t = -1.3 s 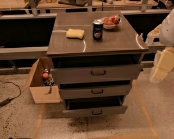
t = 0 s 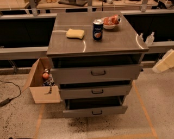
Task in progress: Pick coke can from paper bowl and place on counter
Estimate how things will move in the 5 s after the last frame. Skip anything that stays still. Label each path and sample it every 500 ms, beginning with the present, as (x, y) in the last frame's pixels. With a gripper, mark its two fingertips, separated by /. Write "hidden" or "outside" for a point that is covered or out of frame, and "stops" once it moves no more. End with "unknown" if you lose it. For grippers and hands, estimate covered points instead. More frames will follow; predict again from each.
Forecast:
robot gripper: (157, 71)/(154, 69) (155, 61)/(152, 58) (152, 50)/(150, 48) (150, 46)/(148, 43) (147, 41)/(145, 39) (144, 36)/(143, 34) (140, 31)/(139, 29) (136, 26)/(135, 24) (131, 23)/(130, 21) (124, 23)/(123, 21) (119, 23)/(118, 20)

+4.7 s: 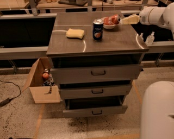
red coke can: (112, 20) (112, 20) (112, 20) (112, 20) (112, 20) (111, 20) (109, 20) (108, 20) (109, 17) (118, 14) (128, 10)
white paper bowl: (110, 23) (109, 23) (109, 23) (109, 23) (109, 23) (109, 23) (107, 23) (106, 23) stops
robot gripper: (122, 23)/(120, 20) (117, 23)/(116, 20) (113, 24)/(113, 20) (109, 25)/(110, 21) (107, 25)/(108, 21) (108, 25)/(111, 20) (109, 25)/(112, 20) (109, 25)/(112, 20) (111, 22)/(114, 18) (122, 19)/(124, 15) (132, 16)/(134, 11)

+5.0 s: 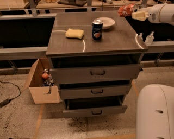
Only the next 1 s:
red coke can: (128, 10) (129, 15) (123, 24)
robot gripper: (132, 16)/(134, 11) (138, 17)/(138, 14) (139, 20)/(138, 17)

